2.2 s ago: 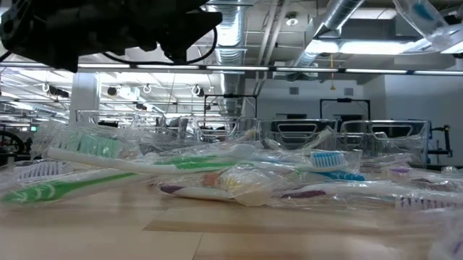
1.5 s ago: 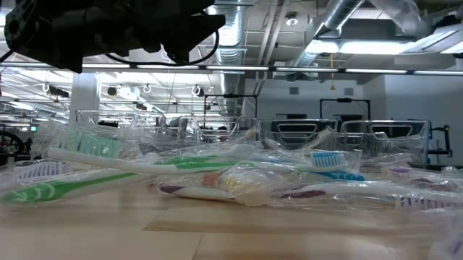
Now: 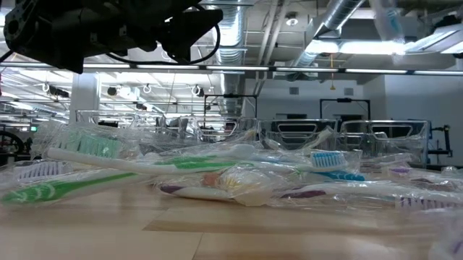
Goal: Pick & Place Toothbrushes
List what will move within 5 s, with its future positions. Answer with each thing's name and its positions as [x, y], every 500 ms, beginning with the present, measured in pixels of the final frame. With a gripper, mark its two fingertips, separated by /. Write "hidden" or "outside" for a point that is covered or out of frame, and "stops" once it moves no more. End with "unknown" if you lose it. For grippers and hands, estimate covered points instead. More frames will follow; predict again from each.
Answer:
wrapped blue toothbrush: [386, 11] [349, 13] [337, 9] [327, 6] [302, 4] [296, 8] [292, 11] [291, 12] [289, 14] [275, 20] [221, 18]
robot's left gripper: [219, 12]/outside [221, 16]/outside [252, 14]/outside outside outside outside outside outside outside outside [223, 11]/[223, 10]
robot's right gripper: outside outside outside outside outside outside outside outside outside outside [340, 1]/[338, 20]

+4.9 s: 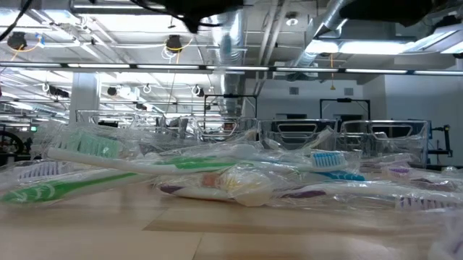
wrapped blue toothbrush: [231, 17] [178, 22] [152, 77] [145, 106] [141, 114] [142, 125] [143, 132] stops
robot's left gripper: [238, 3]/[238, 2] [181, 32]/[181, 31] [155, 84]/[155, 84] [147, 114]/[148, 115] [145, 115]/[148, 115] [144, 114]/[149, 115] [149, 114]/[154, 113] [159, 107]/[163, 106] [165, 104]/[169, 101] stops
robot's right gripper: outside/[342, 14] [329, 11]/[329, 27] [326, 15]/[326, 30] [326, 29]/[327, 43] [326, 30]/[327, 43] [330, 32]/[329, 48] [367, 71]/[352, 88] [436, 122]/[413, 143] [448, 146]/[441, 150] outside outside

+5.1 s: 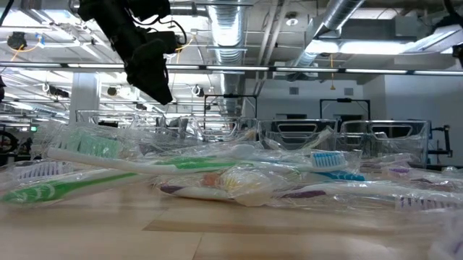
wrapped purple toothbrush: [423, 174] [423, 174] [423, 174] [423, 174] [427, 174] [438, 172] [437, 134] [435, 95] [408, 64] [389, 55] [379, 73]
robot's left gripper: [166, 103]/[169, 101] [166, 103]/[170, 100] [161, 115]/[164, 114] [160, 123]/[163, 122] [166, 102]/[170, 98] [166, 70]/[168, 63] [166, 62]/[165, 52] [161, 75]/[158, 66] [161, 70]/[157, 59] [162, 69]/[157, 58] [163, 66]/[159, 55]
robot's right gripper: outside outside outside outside outside outside outside [442, 99]/[443, 98] [397, 69]/[398, 69] [372, 59]/[373, 59] [372, 84]/[373, 84]

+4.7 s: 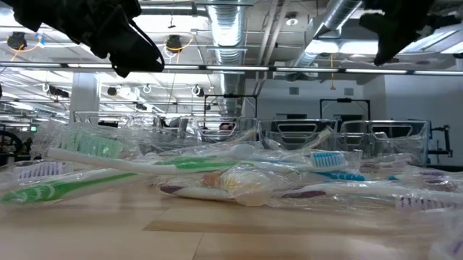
wrapped purple toothbrush: [383, 58] [376, 83] [368, 108] [365, 125] [364, 136] [367, 147] [369, 153] stops
robot's left gripper: [162, 68]/[158, 57] [163, 66]/[159, 55] [163, 66]/[159, 55] [163, 66]/[159, 55] [164, 66]/[159, 55] [163, 65]/[159, 55] [163, 65]/[159, 55] [164, 65]/[159, 54] [164, 65]/[159, 54] [160, 78]/[155, 68] [163, 71]/[158, 60]
robot's right gripper: [377, 65]/[378, 64] [366, 96]/[367, 96] [361, 119]/[361, 119] [358, 120]/[359, 120] [357, 134]/[359, 134] [358, 129]/[365, 127] [359, 89]/[362, 94] [373, 96]/[365, 105] [346, 155]/[338, 156] [338, 162]/[332, 163] [343, 181]/[337, 183]

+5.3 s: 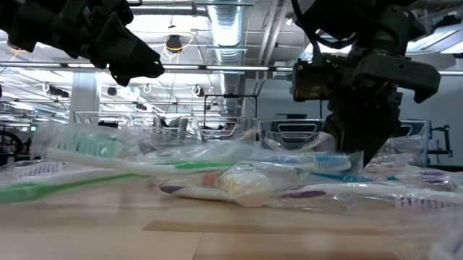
wrapped blue and white toothbrush: [298, 165] [301, 142] [299, 71] [304, 24] [281, 6] [258, 8] [250, 11] [251, 13] [251, 13] [251, 14] [221, 30]
wrapped green toothbrush: [97, 179] [87, 180] stops
robot's left gripper: [163, 70]/[158, 59] [163, 70]/[159, 59] [165, 47]/[158, 31] [185, 18]/[174, 1] [210, 9]/outside outside outside outside outside outside [224, 5]/[224, 4]
robot's right gripper: [340, 182]/[340, 182] [338, 157]/[338, 156] [324, 95]/[324, 95] [312, 8]/[312, 9] outside [252, 18]/[252, 19] [247, 22]/[247, 23] [249, 26]/[249, 27] [258, 40]/[256, 51] [282, 58]/[279, 71] [323, 35]/[315, 52]

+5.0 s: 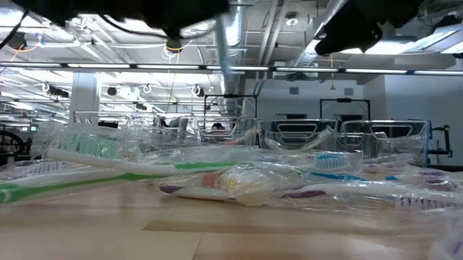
wrapped blue and white toothbrush: [221, 30] [163, 12] [138, 14] [131, 35] [133, 86] [134, 106] [134, 118] [134, 130] [134, 135] stops
robot's left gripper: [224, 5]/[224, 4] outside [147, 5]/[147, 5] [134, 42]/[134, 42] [133, 96]/[134, 96] [131, 123]/[132, 124] [130, 123]/[134, 124] [131, 120]/[137, 121] [133, 72]/[140, 69] [151, 58]/[154, 49] [150, 9]/outside
robot's right gripper: [323, 35]/[315, 52] [317, 52]/[311, 65] [319, 55]/[313, 67] [318, 54]/[313, 67] [317, 58]/[312, 70] [316, 60]/[311, 71] [316, 60]/[311, 71] [310, 50]/[306, 63] [311, 51]/[307, 64] [311, 51]/[307, 64] [369, 96]/[359, 110]

